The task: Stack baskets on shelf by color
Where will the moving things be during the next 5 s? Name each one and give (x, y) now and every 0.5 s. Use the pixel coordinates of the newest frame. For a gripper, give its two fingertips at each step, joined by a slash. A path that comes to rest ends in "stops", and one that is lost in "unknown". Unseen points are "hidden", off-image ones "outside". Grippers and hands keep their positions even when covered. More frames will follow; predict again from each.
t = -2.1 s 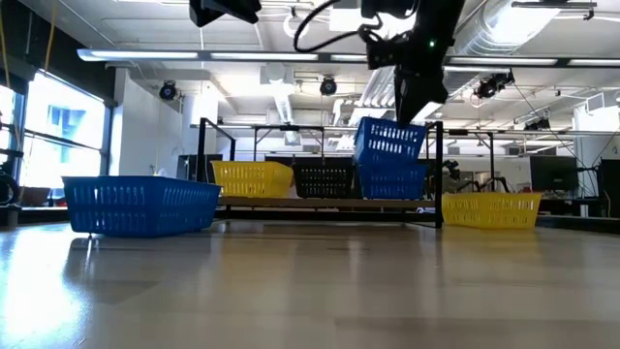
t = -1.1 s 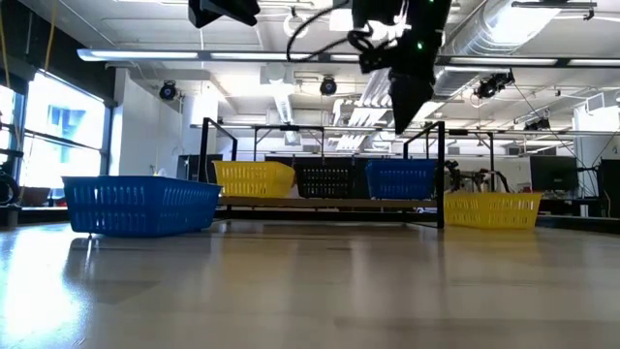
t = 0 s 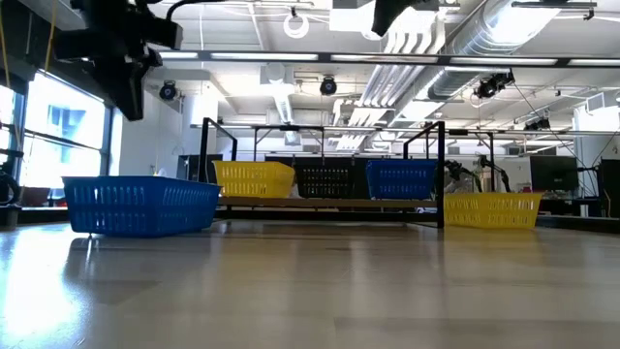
black plastic basket: hidden hidden hidden hidden (155, 194) hidden hidden hidden hidden (147, 146) (165, 85)
robot's left gripper: (140, 119)/(135, 120) (135, 147)/(130, 149) (133, 162)/(126, 165) (134, 183)/(128, 186) (134, 192)/(128, 195) (140, 190)/(134, 193) (136, 193)/(135, 193) (126, 192)/(125, 192) (127, 163)/(127, 163) (122, 132)/(122, 132) (148, 57)/(148, 57)
robot's right gripper: (374, 32)/(379, 35) (376, 15)/(381, 18) (376, 15)/(381, 18) (376, 15)/(381, 18) (376, 15)/(382, 18) (376, 15)/(382, 19) (381, 18)/(386, 21) stops

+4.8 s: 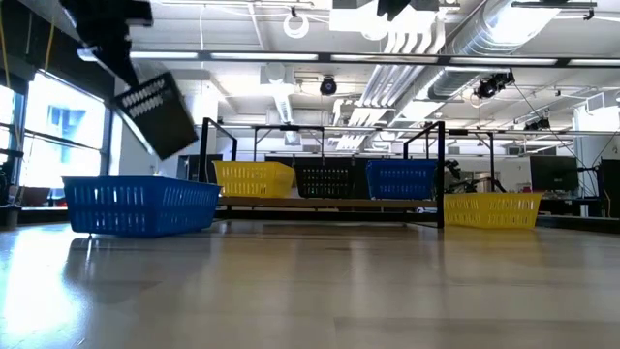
black plastic basket: (156, 115) (178, 39) (233, 31) (268, 64) (302, 96) (315, 133) (315, 155) (315, 165) (316, 175) stops
robot's left gripper: (139, 90)/(139, 90) (158, 16)/(158, 16) (215, 9)/(215, 9) (269, 33)/(269, 33) (294, 73)/(294, 73) (307, 116)/(307, 116) (306, 136)/(306, 136) (305, 133)/(306, 134) (304, 130)/(307, 132) (287, 79)/(288, 80) (249, 70)/(250, 69)
robot's right gripper: (380, 17)/(388, 21) (379, 17)/(388, 22) (379, 17)/(390, 22) (386, 22)/(398, 25) (388, 28)/(400, 30) (388, 28)/(400, 30) (388, 28)/(399, 30) (387, 29)/(399, 31) (386, 30)/(397, 32) (399, 21)/(409, 25) outside/(419, 7)

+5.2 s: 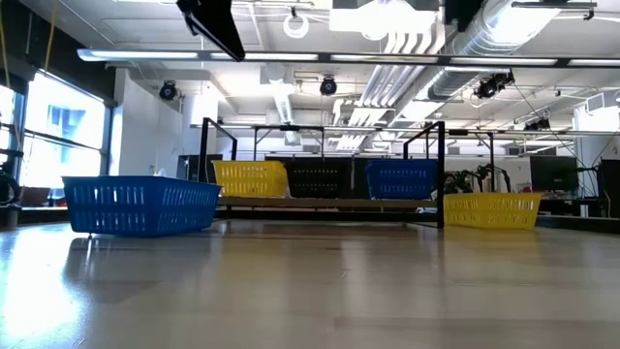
yellow plastic basket: hidden hidden hidden hidden hidden (593, 214) (489, 158) (385, 101) (337, 84) (323, 89) (315, 91)
robot's left gripper: (242, 61)/(243, 59) (240, 51)/(240, 49) (239, 51)/(239, 48) (238, 52)/(238, 44) (238, 52)/(238, 44) (238, 49)/(237, 41) (238, 37)/(235, 28) (256, 16)/(251, 10) (289, 34)/(283, 36) (309, 60)/(302, 68) (306, 84)/(302, 90)
robot's right gripper: (447, 27)/(459, 33) (582, 40)/(602, 45) outside outside outside outside (465, 100)/(466, 100) (397, 80)/(397, 80) (370, 75)/(370, 75) (357, 87)/(357, 87) (353, 77)/(353, 77)

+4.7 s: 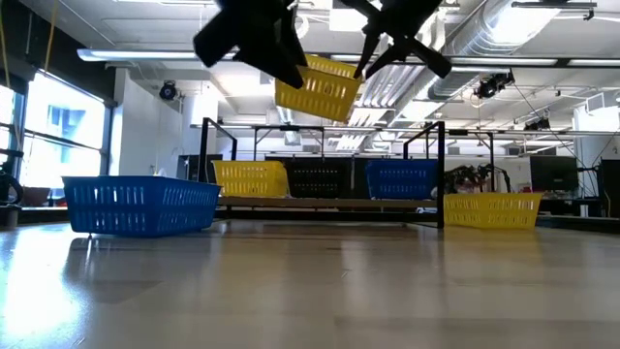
yellow plastic basket: (317, 87) (314, 93) (311, 99) (297, 92) (276, 102) (258, 119) (258, 145) (258, 151) (259, 157) (255, 168) (255, 176)
robot's left gripper: (308, 75)/(302, 86) (305, 90)/(304, 90) (300, 93)/(300, 93) (283, 87)/(283, 87) (265, 85)/(265, 85) (250, 107)/(250, 107) (246, 138)/(246, 138) (247, 152)/(247, 152) (249, 149)/(249, 150) (247, 148)/(246, 149) (232, 109)/(231, 106)
robot's right gripper: (354, 81)/(354, 81) (353, 77)/(353, 77) (348, 74)/(356, 80) (361, 33)/(374, 47) (386, 1)/(397, 14) stops

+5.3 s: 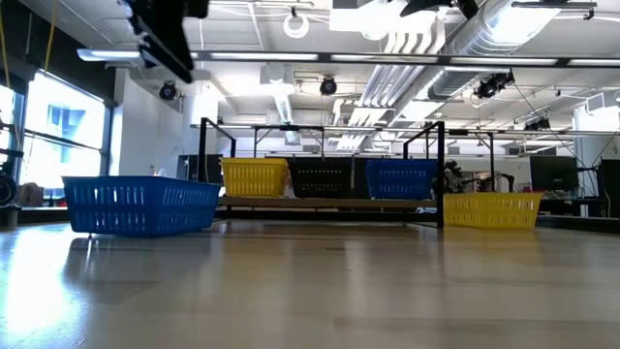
black plastic basket: hidden hidden hidden hidden hidden hidden (64, 60) (177, 60) (232, 81) (279, 95) (313, 106)
robot's left gripper: (192, 83)/(194, 72) (63, 70)/(64, 54) outside outside outside outside (8, 85)/(8, 85) (173, 82)/(173, 82) (220, 114)/(220, 114) (273, 119)/(273, 119) (289, 113)/(289, 113)
robot's right gripper: outside/(399, 14) (391, 5)/(401, 20) (395, 8)/(405, 24) (396, 5)/(404, 21) (397, 7)/(406, 23) (400, 6)/(407, 23) outside/(399, 3) outside outside/(323, 1) (304, 33)/(300, 48) (316, 94)/(316, 105)

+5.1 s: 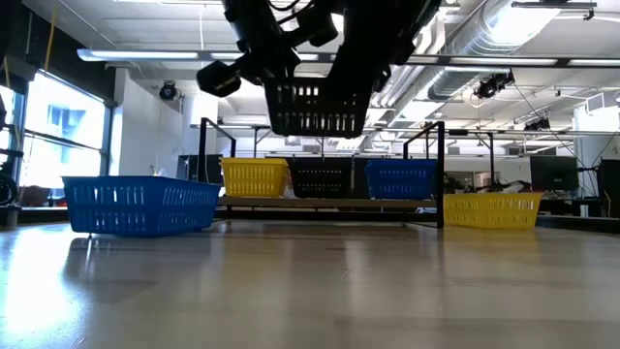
black plastic basket: (318, 108) (324, 143) (328, 135) (329, 114) (321, 115) (321, 135) (323, 149) (323, 150) (323, 155) (323, 163) (323, 172)
robot's left gripper: (291, 112)/(291, 112) (289, 115)/(297, 111) (283, 100)/(293, 91) (261, 51)/(265, 42) (253, 41)/(257, 31) stops
robot's right gripper: (320, 103)/(321, 112) (322, 111)/(322, 111) (328, 116)/(328, 116) (327, 93)/(327, 93) (327, 104)/(327, 104) (323, 127)/(323, 127) (325, 139)/(325, 139) (322, 134)/(324, 134) (321, 137)/(323, 137) (322, 146)/(325, 145) (332, 117)/(336, 117)

